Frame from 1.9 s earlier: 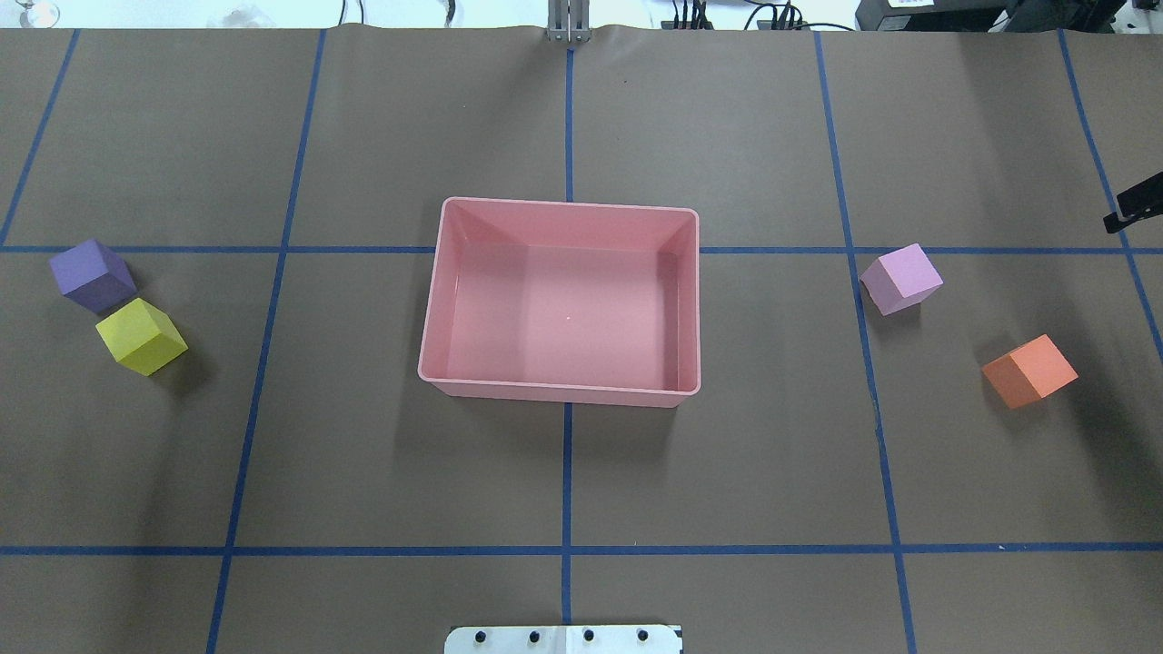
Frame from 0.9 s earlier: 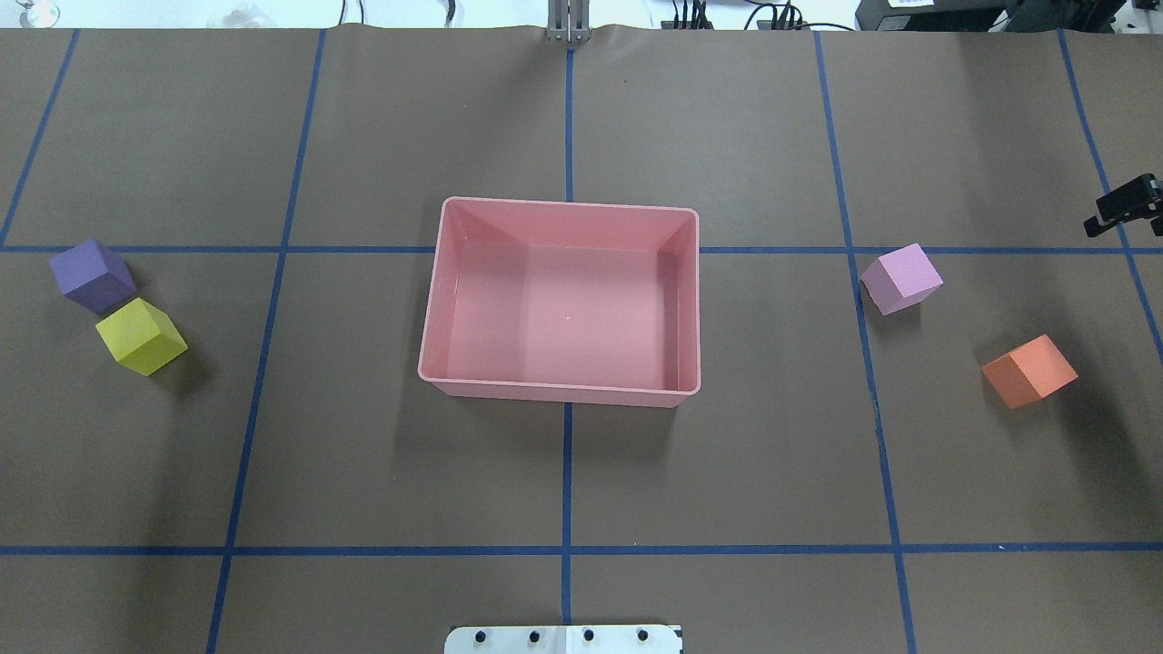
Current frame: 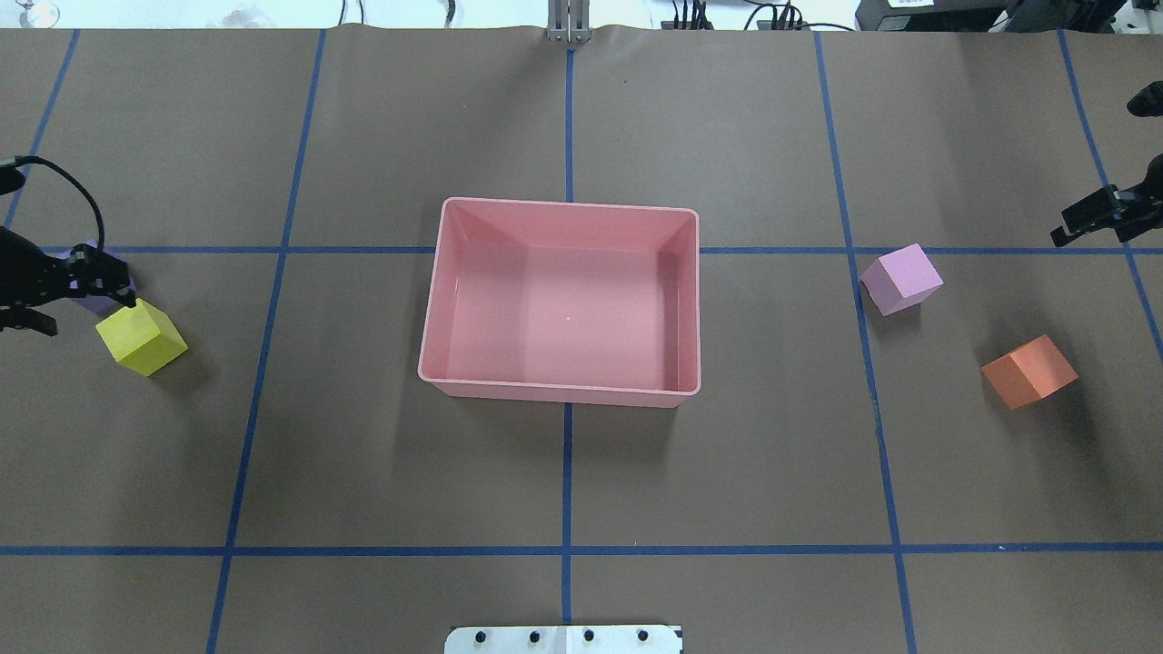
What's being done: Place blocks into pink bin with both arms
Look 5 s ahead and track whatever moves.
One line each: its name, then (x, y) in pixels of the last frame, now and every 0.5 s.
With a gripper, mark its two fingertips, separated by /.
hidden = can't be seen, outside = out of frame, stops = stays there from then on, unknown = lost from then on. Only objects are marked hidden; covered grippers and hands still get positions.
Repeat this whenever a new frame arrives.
yellow block: (142, 338) (142, 338) (146, 335) (187, 314) (333, 260) (491, 257) (551, 285) (554, 305) (558, 320) stops
orange block: (1029, 371) (1029, 371) (1029, 371) (1029, 371) (1029, 371) (1029, 371) (1029, 371) (1029, 371) (1009, 355) (951, 299) (937, 245)
pink block: (901, 278) (901, 278) (901, 278) (901, 278) (901, 278) (901, 278) (901, 278) (901, 278) (901, 278) (889, 265) (878, 260)
robot's left gripper: (52, 327)/(126, 302) (97, 339)/(168, 314) (96, 346)/(165, 321) (144, 331)/(187, 312) (317, 259)/(356, 226) (470, 265)/(506, 235) (528, 292)/(561, 266) (533, 319)/(565, 294) (525, 318)/(572, 285) (435, 299)/(500, 256) (288, 283)/(362, 252)
robot's right gripper: (1056, 240)/(1116, 235) (1056, 245)/(1115, 239) (1052, 249)/(1112, 243) (1049, 251)/(1108, 245) (1056, 272)/(1115, 264) (1046, 354)/(1103, 336) (1019, 388)/(1074, 361) (1017, 391)/(1069, 364) (1020, 388)/(1056, 369) (937, 317)/(975, 304) (925, 261)/(964, 252)

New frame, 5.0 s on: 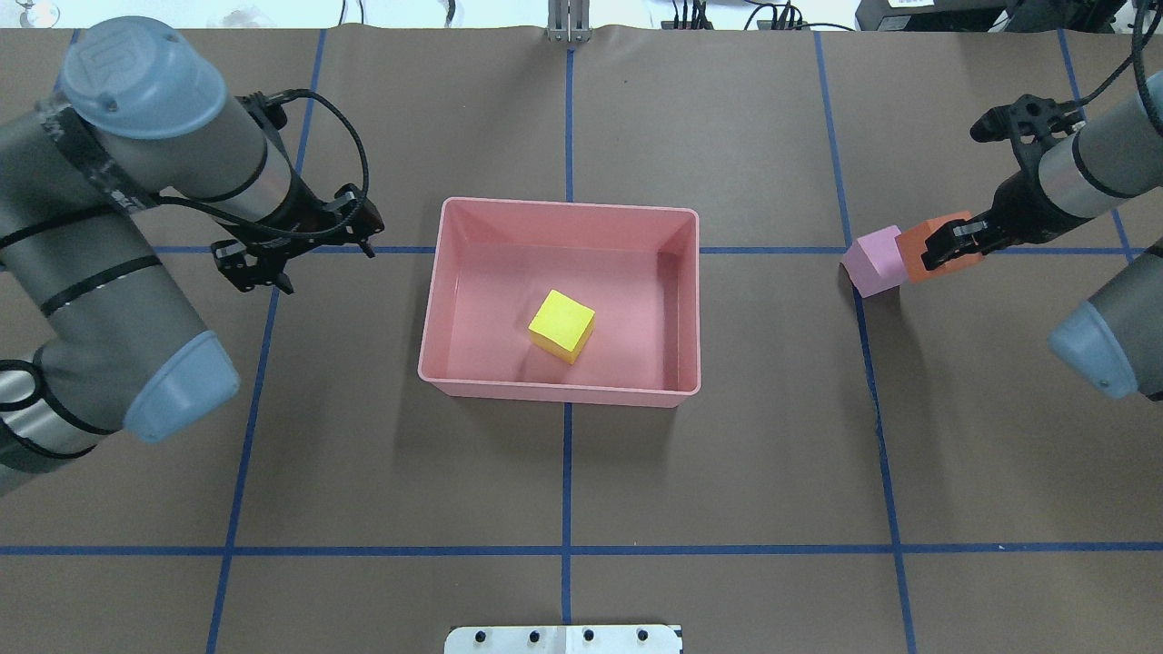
orange block: (939, 247) (869, 191) (748, 238) (627, 291) (622, 308) (636, 291) stops
robot's left gripper: (293, 284)/(367, 252) (81, 253)/(167, 245) outside/(38, 237) outside/(18, 235) (9, 247)/(82, 222) (72, 280)/(138, 254) (74, 286)/(141, 261) (68, 287)/(138, 264) (42, 285)/(116, 267) (24, 291)/(100, 275) (52, 283)/(109, 269)
robot's right gripper: (925, 262)/(964, 253) (858, 204)/(901, 200) (668, 243)/(715, 247) (602, 298)/(649, 301) (597, 305)/(649, 308) (588, 297)/(663, 302) (591, 289)/(666, 294) (593, 287)/(668, 293) (599, 287)/(673, 293) (613, 270)/(687, 278) (658, 243)/(734, 254)

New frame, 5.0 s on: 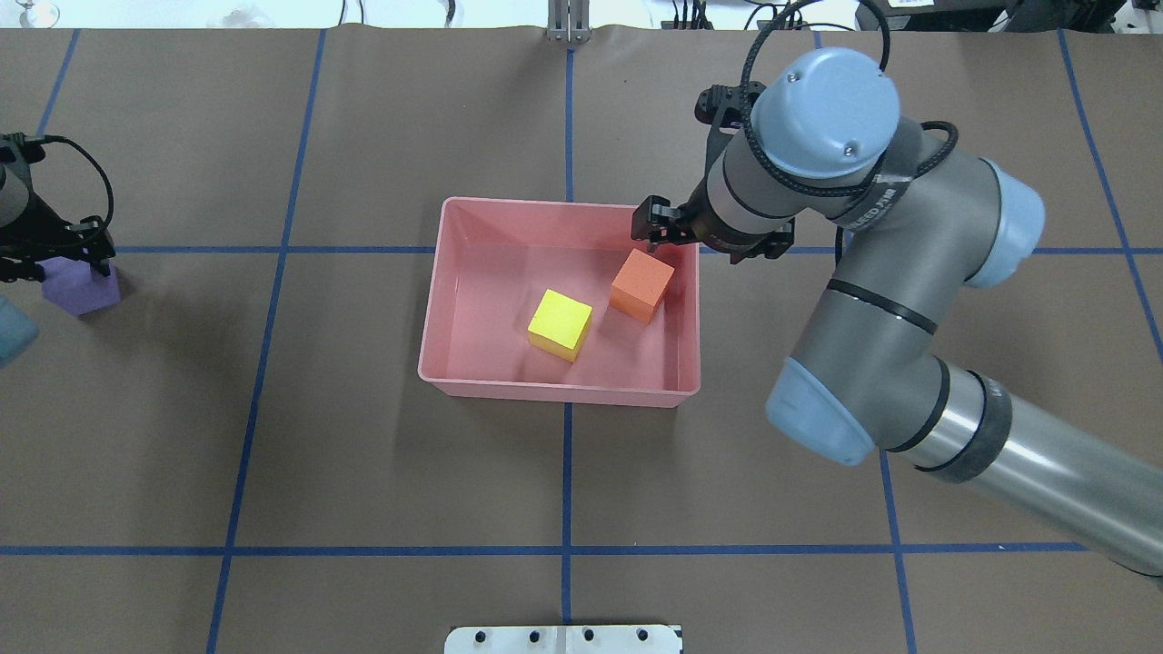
purple block: (80, 282) (173, 226) (310, 154) (457, 198) (477, 242) (497, 287) (505, 315) (489, 312) stops
pink block: hidden (887, 263) (887, 263) (886, 263) (867, 260) (848, 257) (797, 266) (682, 300) (619, 338) (613, 353) (611, 352)
robot's left gripper: (50, 283)/(109, 269) (149, 240)/(192, 221) (290, 164)/(332, 135) (429, 213)/(469, 181) (465, 249)/(504, 218) (492, 310)/(531, 282) (477, 322)/(515, 296) (443, 286)/(501, 246) (402, 199)/(465, 152) (384, 180)/(447, 130) (251, 208)/(326, 172)
robot's right gripper: (655, 244)/(730, 254) (799, 235)/(874, 237) (853, 259)/(923, 250) (864, 254)/(930, 238) (856, 261)/(916, 242) (854, 263)/(900, 249) (775, 231)/(818, 227) (640, 251)/(688, 257) (589, 323)/(635, 327) (598, 316)/(670, 321) (736, 220)/(807, 223)

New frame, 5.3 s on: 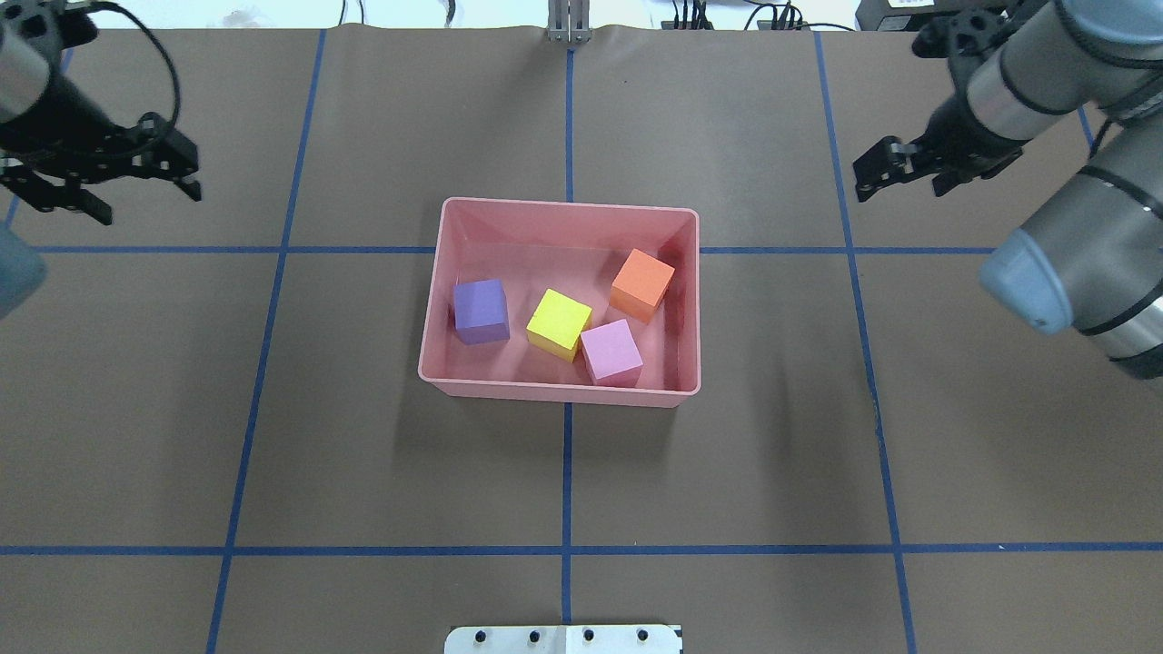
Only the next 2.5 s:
robot's left gripper: (112, 216)/(195, 196) outside outside outside outside outside
robot's right gripper: (862, 195)/(932, 189) (1056, 170)/(1122, 158) (1106, 175)/outside (1111, 171)/outside (1138, 182)/outside (1152, 189)/outside

